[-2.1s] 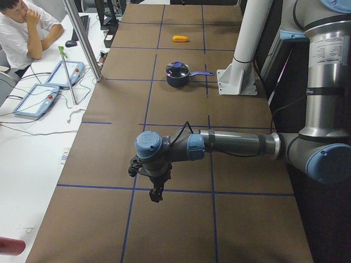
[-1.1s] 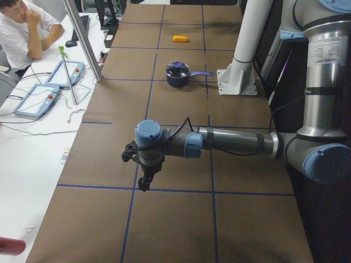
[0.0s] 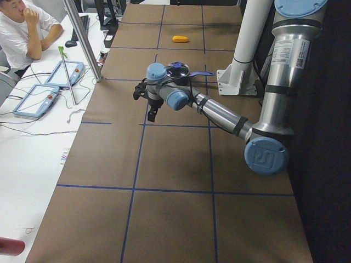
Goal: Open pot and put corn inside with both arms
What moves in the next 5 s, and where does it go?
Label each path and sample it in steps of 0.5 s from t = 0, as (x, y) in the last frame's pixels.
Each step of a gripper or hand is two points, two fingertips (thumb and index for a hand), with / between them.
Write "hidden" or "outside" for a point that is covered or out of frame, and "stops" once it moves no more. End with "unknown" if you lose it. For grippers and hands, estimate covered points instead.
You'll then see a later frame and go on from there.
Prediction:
glass lid with blue knob: (177, 69) (177, 69) (177, 69) (177, 69) (177, 69) (176, 67) (174, 74) (172, 90) (174, 96) (176, 101) (177, 105)
left gripper: (150, 121)/(152, 119) (162, 98)/(164, 96) (174, 75)/(175, 73) (179, 64)/(180, 62) (179, 66)/(179, 64) (177, 65)/(177, 63) (174, 72)/(174, 70) (171, 90)/(171, 87) (172, 96)/(173, 93) (174, 101)/(175, 99) (175, 106)/(176, 103)

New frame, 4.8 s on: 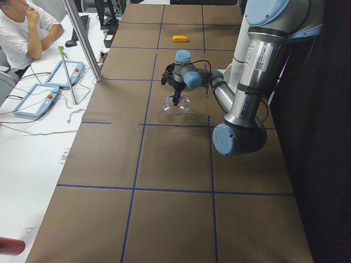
glass lid with blue knob: (177, 105) (178, 107) (179, 110) stops
left gripper: (175, 105)/(176, 102) (176, 107)/(177, 104) (176, 109)/(177, 106) (171, 117)/(173, 114) (147, 149)/(151, 147) (134, 181)/(138, 180) (139, 201)/(143, 198) (140, 202)/(144, 199) (141, 202)/(145, 199) (143, 202)/(146, 199) (146, 201)/(149, 198)
right gripper: outside outside outside (177, 6)/(177, 4) (176, 8)/(176, 6) (177, 13)/(177, 11) (179, 25)/(179, 23) (176, 38)/(177, 35) (175, 40)/(176, 37) (174, 39)/(175, 36) (172, 41)/(173, 39)
hand on the left: (27, 13)/(30, 7) (21, 15)/(23, 9) (15, 17)/(16, 11) (10, 18)/(10, 12) stops

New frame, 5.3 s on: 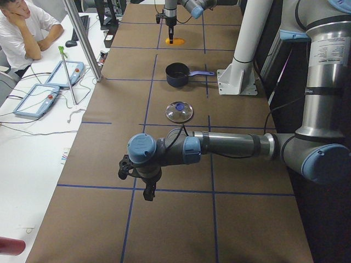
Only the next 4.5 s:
yellow corn cob: (175, 42) (179, 59) (177, 71) (175, 77) stops
left gripper: (148, 201)/(150, 197) (146, 193)/(149, 190) (146, 192)/(149, 189) (147, 193)/(149, 190) stops
right gripper: (171, 43)/(171, 41) (176, 60)/(176, 56) (173, 62)/(174, 59) (170, 52)/(171, 49) (166, 29)/(167, 27) (162, 7)/(163, 5) outside outside outside outside

